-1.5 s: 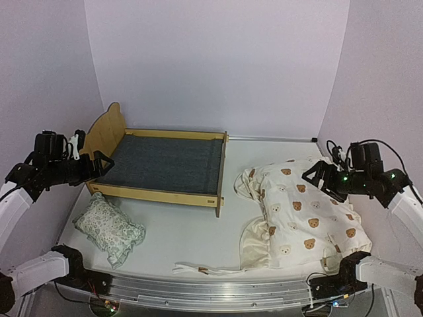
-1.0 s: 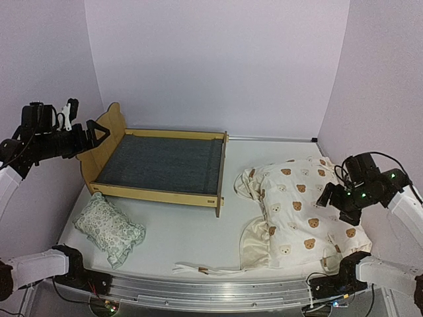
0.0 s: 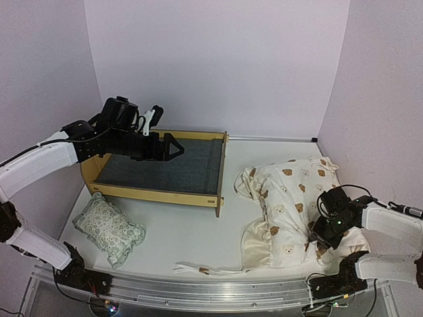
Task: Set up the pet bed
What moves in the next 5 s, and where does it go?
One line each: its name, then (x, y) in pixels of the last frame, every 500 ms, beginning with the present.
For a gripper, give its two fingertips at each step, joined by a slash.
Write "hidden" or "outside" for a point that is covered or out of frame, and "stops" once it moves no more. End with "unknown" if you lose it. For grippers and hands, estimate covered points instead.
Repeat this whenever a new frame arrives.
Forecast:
cream bear-print cushion: (301, 215) (296, 210) (292, 205) (288, 199) (288, 200) (292, 206) (295, 228) (295, 229) (295, 227) (289, 206) (254, 169)
robot's left gripper: (162, 152)/(183, 151) (196, 166)/(217, 171) (215, 194)/(237, 203) (231, 231)/(255, 239) (237, 233)/(260, 238) (241, 232)/(265, 234) (224, 238)/(248, 240) (216, 250)/(241, 251) (237, 249)/(252, 249) (243, 221)/(244, 221) (204, 145)/(204, 145)
robot's right gripper: (311, 240)/(316, 244) (284, 189)/(293, 198) (284, 171)/(308, 176) (277, 162)/(298, 158) (279, 163)/(297, 157) (292, 178)/(296, 178) (298, 196)/(320, 198) (304, 198)/(326, 193) (304, 204)/(311, 203) (309, 177)/(310, 177) (298, 147)/(298, 147)

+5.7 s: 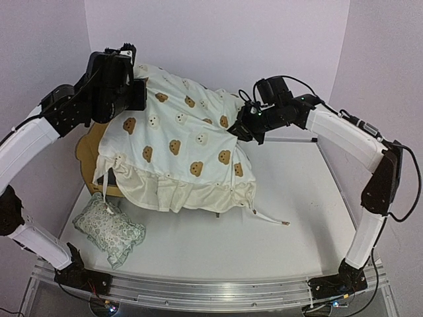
cream bear-print cushion: (176, 143) (160, 145) (158, 148) (159, 156) (160, 160) (160, 160) (161, 160) (173, 164) (201, 164) (209, 163) (211, 162)
wooden pet bed frame: (153, 162) (153, 162) (153, 162) (153, 162) (153, 162) (153, 162) (154, 162) (167, 165) (197, 167) (205, 166) (206, 164)
small green floral pillow: (109, 229) (109, 229) (109, 229) (109, 229) (109, 229) (109, 229) (109, 229) (114, 235) (126, 245) (130, 248) (130, 248)
robot's left gripper: (135, 88)/(137, 88) (124, 92)/(124, 92) (122, 106)/(122, 106) (113, 117)/(123, 117) (94, 101)/(117, 99) (78, 125)/(102, 125) (80, 134)/(100, 134) (97, 141)/(109, 140) (128, 140)/(139, 140) (143, 129)/(152, 128) (124, 126)/(148, 124)
robot's right gripper: (228, 134)/(228, 135) (206, 134)/(206, 134) (201, 142)/(201, 142) (197, 143)/(206, 149) (207, 145)/(228, 154) (213, 165)/(233, 171) (218, 180)/(224, 182) (235, 182)/(239, 183) (273, 180)/(276, 180) (276, 180)/(280, 181) (266, 143)/(283, 146)

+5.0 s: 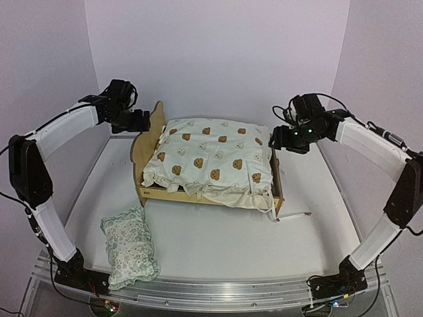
cream bear-print cushion: (211, 162) (211, 162) (211, 162) (211, 162) (211, 162) (211, 162) (211, 162) (211, 162) (211, 162) (219, 160) (226, 158)
small green floral pillow: (130, 248) (130, 248) (129, 247) (119, 239) (110, 224) (104, 213) stops
robot's left gripper: (127, 127)/(149, 126) (90, 148)/(118, 145) (80, 145)/(107, 139) (78, 143)/(106, 137) (77, 142)/(104, 136) (79, 147)/(106, 139) (89, 172)/(113, 166) (94, 170)/(116, 165) (94, 170)/(116, 165) (98, 169)/(118, 164) (109, 154)/(125, 149)
robot's right gripper: (269, 145)/(285, 148) (200, 173)/(217, 167) (152, 269)/(155, 265) (136, 262)/(137, 262) (120, 233)/(128, 225) (125, 220)/(140, 201) (150, 177)/(168, 162) (155, 177)/(171, 166) (165, 174)/(165, 174) (169, 158)/(169, 158) (179, 126)/(179, 126)

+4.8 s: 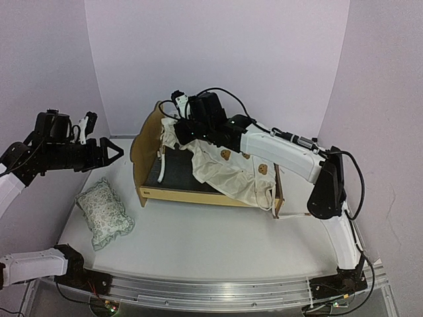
cream bear-print cushion: (225, 158) (227, 158) (233, 155) (233, 157) (233, 157) (233, 157) (232, 157) (233, 154) (235, 152) (233, 155) (231, 157)
robot's left gripper: (106, 158)/(122, 152) (128, 150)/(142, 146) (164, 154)/(181, 156) (175, 161)/(189, 166) (178, 163)/(191, 168) (185, 162)/(195, 165) (189, 162)/(189, 162) (173, 150)/(183, 153) (169, 167)/(182, 173) (182, 170)/(194, 177) (191, 168)/(191, 168)
robot's right gripper: (178, 126)/(178, 126) (184, 129)/(185, 129) (207, 123)/(207, 123) (216, 129)/(216, 129) (215, 129)/(215, 129) (214, 130)/(215, 129) (212, 131)/(212, 131) (207, 128)/(208, 128) (210, 128)/(210, 128) (208, 134)/(208, 134) (207, 135)/(207, 135)

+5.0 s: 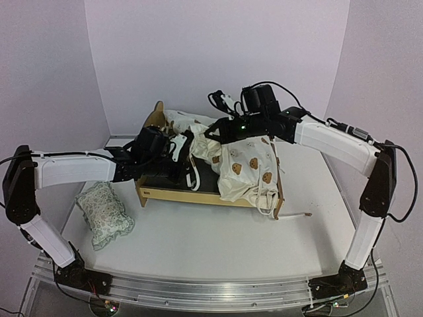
cream bear-print cushion: (231, 157) (226, 160) (223, 161) (221, 162) (219, 161) (218, 162) (218, 163) (216, 164) (214, 164) stops
robot's left gripper: (192, 169)/(192, 169) (167, 144)/(167, 144) (155, 146)/(155, 146) (144, 142)/(145, 142) (145, 114)/(146, 114) (143, 151)/(144, 151) (142, 160)/(143, 160) (137, 171)/(138, 171) (138, 158)/(139, 158) stops
robot's right gripper: (207, 135)/(207, 135) (198, 140)/(198, 140) (193, 144)/(193, 144) (188, 148)/(189, 148) (182, 138)/(182, 138) (189, 157)/(189, 157) (186, 166)/(186, 166) (180, 173)/(187, 169) (183, 201)/(192, 192) (165, 242)/(172, 230) (163, 213)/(175, 204)

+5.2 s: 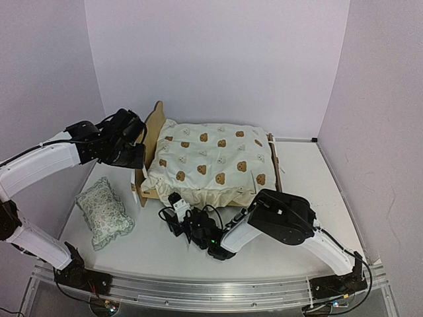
cream bear-print cushion: (211, 164) (211, 162) (209, 157) (208, 155) (207, 155) (207, 155) (207, 155) (216, 151) (222, 150) stops
wooden pet bed frame: (206, 164) (206, 162) (205, 156) (204, 153) (203, 153) (203, 153) (203, 153) (215, 149) (222, 147) stops
robot's left gripper: (135, 157)/(137, 157) (136, 158)/(138, 158) (137, 158)/(139, 158) (137, 158)/(139, 158) (136, 157)/(138, 157) (116, 162)/(141, 164) (130, 142)/(150, 144) (153, 142)/(154, 142) (158, 141)/(159, 141) stops
robot's right gripper: (165, 210)/(178, 202) (161, 206)/(175, 198) (162, 192)/(176, 188) (171, 185)/(171, 185) (174, 203)/(174, 203) (179, 213)/(188, 206) (223, 212)/(238, 205) (236, 218)/(251, 213) (213, 232)/(224, 223) (186, 210)/(200, 200) (183, 197)/(198, 188)

